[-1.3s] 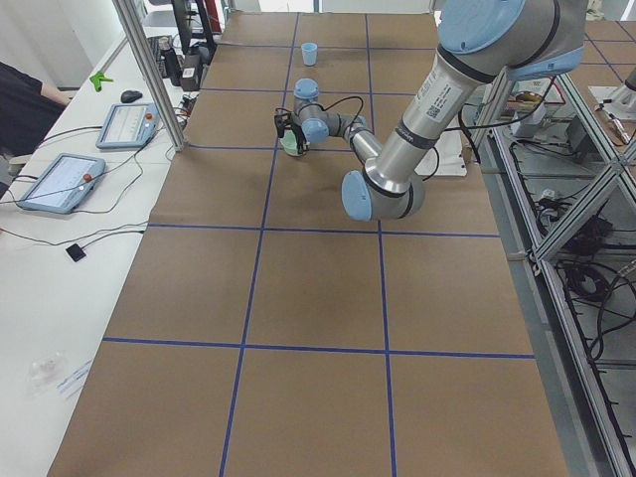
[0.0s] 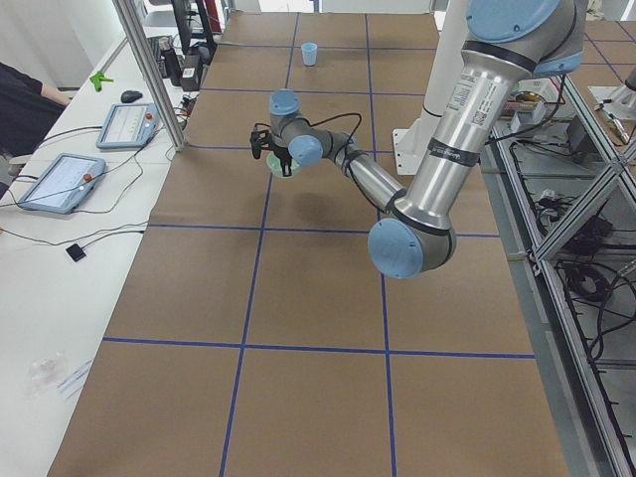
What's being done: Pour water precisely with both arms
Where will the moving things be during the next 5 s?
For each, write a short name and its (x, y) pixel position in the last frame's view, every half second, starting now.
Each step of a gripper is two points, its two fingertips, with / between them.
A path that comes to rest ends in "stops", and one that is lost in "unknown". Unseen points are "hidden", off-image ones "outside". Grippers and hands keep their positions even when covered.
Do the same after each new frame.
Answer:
light green bowl: (283, 163) (289, 208) (294, 249) (297, 266) (298, 269) stops
robot's left gripper: (286, 175)/(286, 175) (289, 227)/(289, 226) (295, 265)/(295, 264) (297, 281)/(297, 280) (299, 286)/(299, 285) (299, 287)/(299, 286) (292, 289)/(294, 271) (284, 276)/(286, 249) (255, 268)/(264, 242) (237, 303)/(249, 270) (255, 339)/(265, 303)

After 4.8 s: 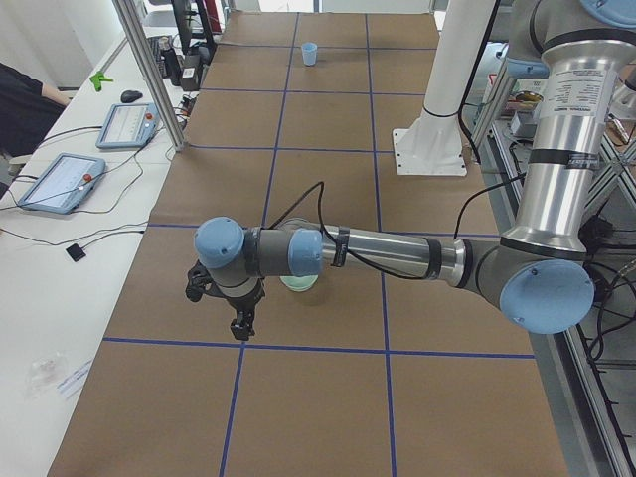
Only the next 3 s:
robot's left gripper: (250, 332)/(261, 297) (260, 348)/(272, 312) (258, 345)/(268, 310) stops

